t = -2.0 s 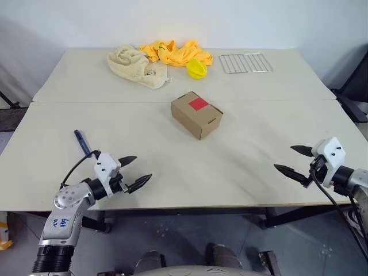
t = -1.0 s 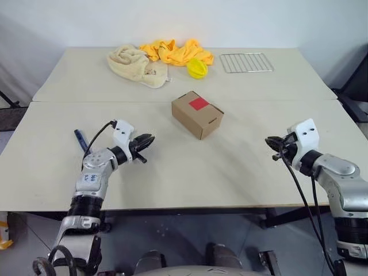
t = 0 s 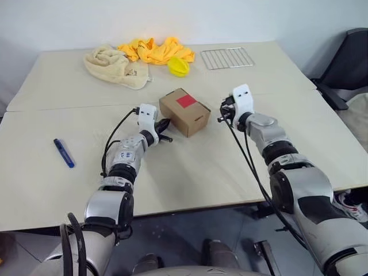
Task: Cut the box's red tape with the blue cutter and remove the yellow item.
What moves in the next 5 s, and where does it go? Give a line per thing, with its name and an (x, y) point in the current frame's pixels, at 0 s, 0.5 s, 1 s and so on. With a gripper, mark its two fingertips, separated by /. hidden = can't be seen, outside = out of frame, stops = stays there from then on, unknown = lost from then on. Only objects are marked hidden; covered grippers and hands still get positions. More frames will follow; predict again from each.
cardboard box with red tape: (185, 112) (188, 114) (193, 118) (197, 127) (201, 136) (206, 138) (211, 141) (214, 146) (217, 151) (220, 153) (220, 153)
blue cutter: (64, 153) (64, 153) (65, 152) (68, 151) (71, 150) (76, 147) (80, 145) (81, 145) (82, 144) (83, 144) (86, 143)
left gripper: (170, 118)/(171, 120) (173, 121)/(174, 122) (177, 123)/(178, 125) (182, 133)/(183, 135) (187, 143)/(188, 145) (162, 121)/(163, 123) (169, 120)/(170, 121) (182, 127)/(182, 129) (194, 135)/(194, 137) (192, 133)/(192, 135) (164, 122)/(170, 123)
right gripper: (223, 108)/(221, 110) (212, 117)/(211, 119) (216, 120)/(214, 122) (234, 114)/(233, 116) (253, 108)/(251, 110) (262, 129)/(261, 132) (253, 146)/(251, 148) (247, 155)/(246, 157) (241, 163)/(240, 166) (256, 164)/(255, 167) (273, 141)/(266, 149)

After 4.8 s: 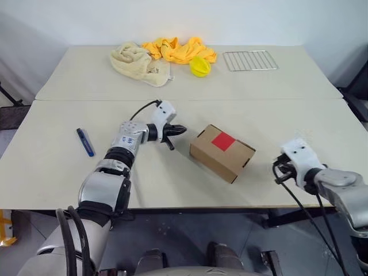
cardboard box with red tape: (222, 154) (217, 153) (216, 152) stops
blue cutter: (86, 143) hidden hidden (76, 147) (76, 147) (77, 146) (77, 146) (77, 147) hidden (84, 147) (117, 162)
left gripper: (186, 128)/(187, 130) (131, 114)/(145, 114) (84, 117)/(105, 115) (61, 139)/(84, 133) (61, 152)/(82, 145) (68, 155)/(86, 150) (69, 155)/(86, 150) (73, 155)/(85, 151) (78, 155)/(83, 153) (83, 156)/(88, 155) (112, 165)/(114, 166)
right gripper: (277, 162)/(275, 164) (266, 110)/(252, 125) (237, 94)/(225, 115) (217, 100)/(210, 123) (216, 103)/(210, 125) (217, 103)/(210, 125) (217, 103)/(210, 125) (217, 103)/(210, 125) (217, 103)/(210, 125) (216, 108)/(209, 130) (208, 135)/(204, 154)

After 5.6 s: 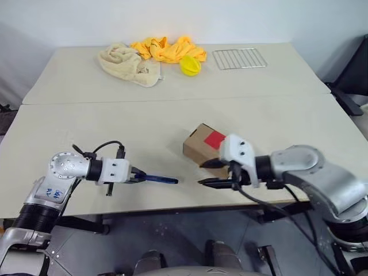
blue cutter: (156, 179) (160, 182) (162, 185) (162, 187) (162, 190) (161, 190) (163, 179) (165, 119) (171, 102) (174, 101) (174, 100)
left gripper: (146, 175)/(145, 180) (150, 178)/(148, 183) (151, 180)/(150, 185) (152, 182)/(150, 188) (151, 184)/(149, 190) (151, 185)/(149, 190) (152, 176)/(152, 181) (151, 120)/(153, 125) (158, 103)/(161, 109) (160, 102)/(163, 107) (153, 100)/(160, 111)
right gripper: (199, 166)/(197, 182) (180, 175)/(180, 179) (177, 185)/(177, 188) (175, 189)/(175, 192) (168, 187)/(168, 191) (154, 186)/(154, 190) (167, 152)/(167, 154) (181, 106)/(181, 108) (177, 93)/(178, 96) (176, 98)/(177, 101) (180, 97)/(181, 100)

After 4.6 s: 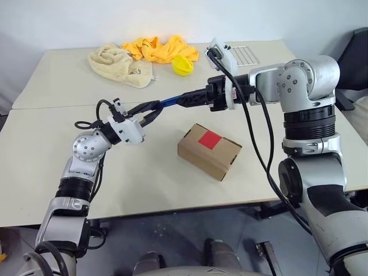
cardboard box with red tape: (209, 152) (209, 152) (211, 152) (218, 153) (219, 153) stops
blue cutter: (174, 101) (174, 100) (216, 90) (251, 99) (249, 112) (242, 117) (237, 120) (240, 122) (243, 124) (244, 126) (239, 124)
left gripper: (160, 102)/(163, 107) (152, 99)/(159, 112) (136, 90)/(154, 112) (190, 121)/(190, 124) (202, 145)/(201, 147) (205, 145)/(204, 148) (206, 145)/(205, 148) stops
right gripper: (177, 99)/(178, 103) (181, 96)/(182, 99) (222, 87)/(223, 91) (257, 97)/(258, 101) (254, 111)/(255, 114) (248, 115)/(249, 119) (243, 118)/(244, 121) (247, 120)/(247, 124) (250, 122)/(250, 125) (252, 124)/(253, 127) (245, 121)/(246, 124)

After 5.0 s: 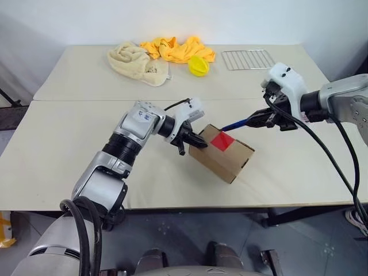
cardboard box with red tape: (221, 154) (224, 154) (224, 154) (224, 154) (226, 154) (228, 154) (227, 154) (225, 154) (221, 152) (216, 148) (216, 148)
blue cutter: (239, 124) (241, 123) (244, 126) (252, 131) (264, 133) (282, 131) (301, 133) (292, 152) (289, 157) (283, 160) (285, 163)
left gripper: (208, 144)/(206, 147) (211, 144)/(210, 147) (213, 144)/(212, 146) (213, 144)/(212, 146) (215, 143)/(214, 145) (217, 143)/(216, 145) (217, 143)/(216, 146) (214, 144)/(213, 146) (209, 140)/(208, 142) (200, 133)/(199, 135) (186, 123)/(185, 125)
right gripper: (245, 121)/(246, 124) (246, 120)/(247, 123) (251, 122)/(252, 126) (258, 127)/(260, 131) (272, 129)/(273, 132) (294, 127)/(295, 130) (311, 133)/(311, 137) (298, 156)/(296, 159) (293, 148)/(288, 153) (279, 121)/(269, 127) (258, 123)/(253, 127)

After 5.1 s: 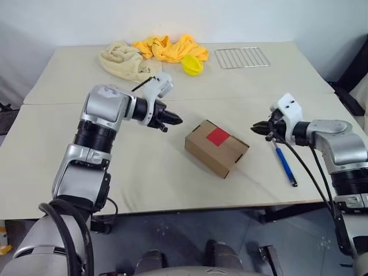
cardboard box with red tape: (216, 148) (213, 148) (215, 148) (215, 148) (208, 148) stops
left gripper: (183, 121)/(182, 122) (179, 143)/(178, 145) (189, 156)/(188, 158) (200, 156)/(198, 158) (190, 150)/(189, 152) (193, 137)/(191, 139) (201, 125)/(200, 127) (208, 139)/(206, 141) (208, 140)/(207, 143) stops
right gripper: (253, 125)/(250, 128) (251, 118)/(238, 132) (237, 132)/(236, 134) (237, 144)/(236, 147) (228, 151)/(227, 153) (242, 140)/(238, 144) (257, 127)/(245, 135) (252, 136)/(230, 146) (247, 136)/(226, 144) (241, 136)/(221, 142) (241, 136)/(221, 141)

